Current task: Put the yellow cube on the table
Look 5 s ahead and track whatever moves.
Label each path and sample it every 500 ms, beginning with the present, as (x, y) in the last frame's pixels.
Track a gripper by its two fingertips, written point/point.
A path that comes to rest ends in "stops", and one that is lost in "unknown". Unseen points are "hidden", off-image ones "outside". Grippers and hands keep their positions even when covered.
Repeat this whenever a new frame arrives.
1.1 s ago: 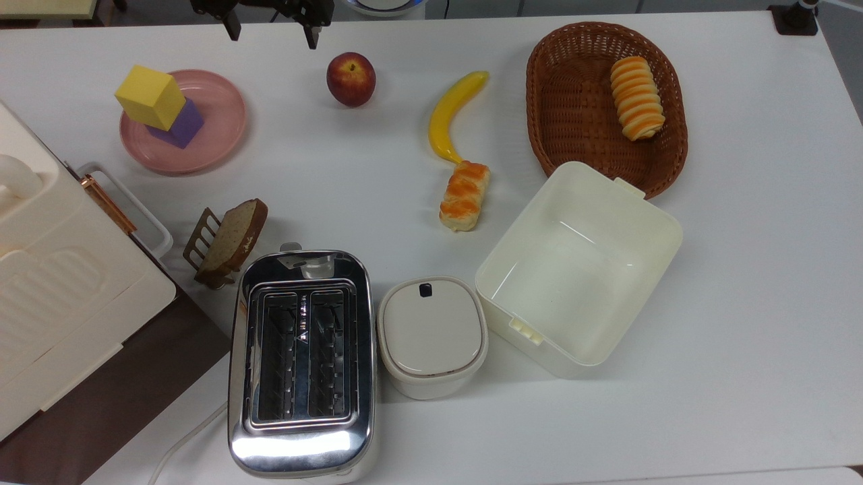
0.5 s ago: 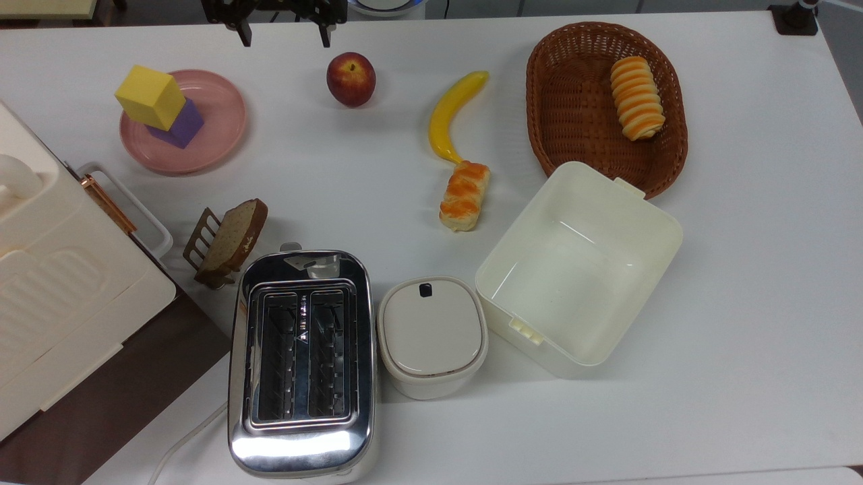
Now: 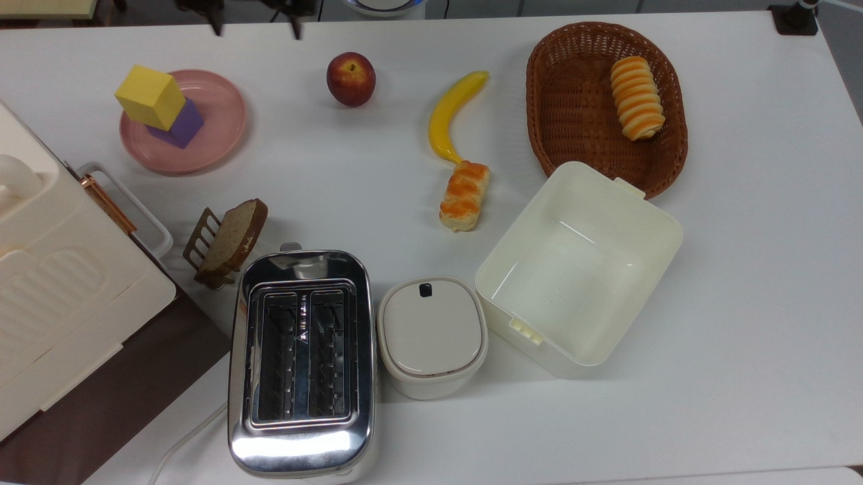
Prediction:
yellow cube: (151, 97) (151, 97) (151, 97) (151, 97) (151, 97) (151, 97) (149, 97) (140, 98) (156, 97) (234, 108) (324, 137)
gripper: (224, 30)/(296, 34) (125, 5)/(186, 20) (115, 52)/(171, 71) (108, 63)/(164, 83) (107, 64)/(164, 85) (110, 74)/(167, 94) (113, 77)/(169, 97) (121, 88)/(156, 101) (119, 81)/(156, 95) (221, 100)/(260, 113) (310, 124)/(348, 135)

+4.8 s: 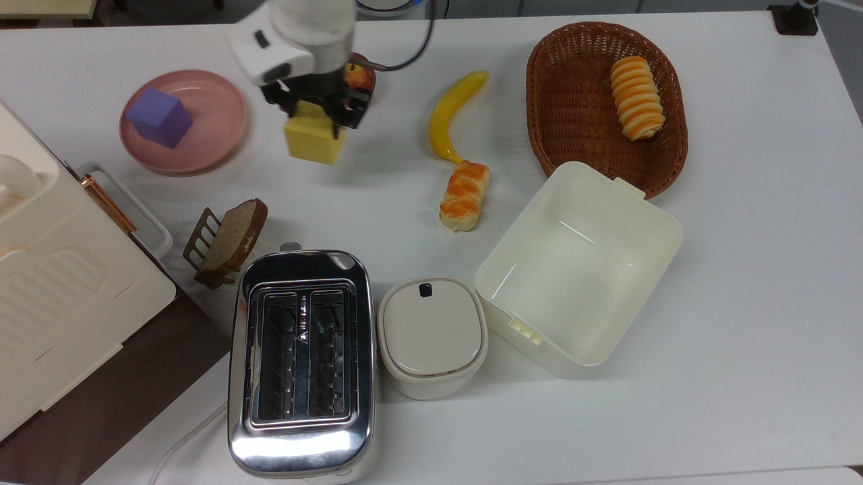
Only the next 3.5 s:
yellow cube: (316, 133) (342, 145) (362, 152) (328, 206) (322, 219) stops
gripper: (294, 120)/(332, 132) (322, 135)/(361, 146) (342, 141)/(380, 151) (334, 135)/(396, 150) (312, 118)/(378, 133) (228, 41)/(300, 57) (211, 20)/(284, 34) (218, 16)/(290, 28)

